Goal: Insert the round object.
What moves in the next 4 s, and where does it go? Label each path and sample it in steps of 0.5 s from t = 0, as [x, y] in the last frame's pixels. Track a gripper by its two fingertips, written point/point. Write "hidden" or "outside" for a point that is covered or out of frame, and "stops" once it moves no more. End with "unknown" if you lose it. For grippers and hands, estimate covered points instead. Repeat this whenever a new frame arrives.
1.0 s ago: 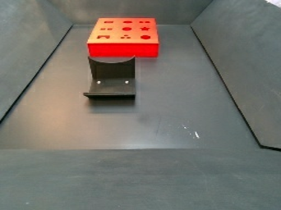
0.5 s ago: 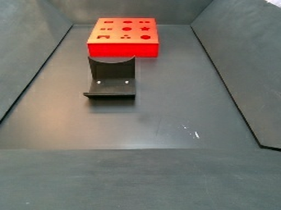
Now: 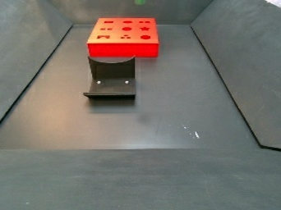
green cylindrical peg: [140, 0] [129, 3] [120, 6] [116, 13] [114, 14] [120, 13] [126, 13] [127, 14] [127, 23]
robot gripper: outside outside outside [110, 8]/[122, 9] [107, 9]/[120, 10] [114, 8]/[126, 8] [119, 7]/[132, 8] [120, 10]/[133, 10] [121, 18]/[133, 19]

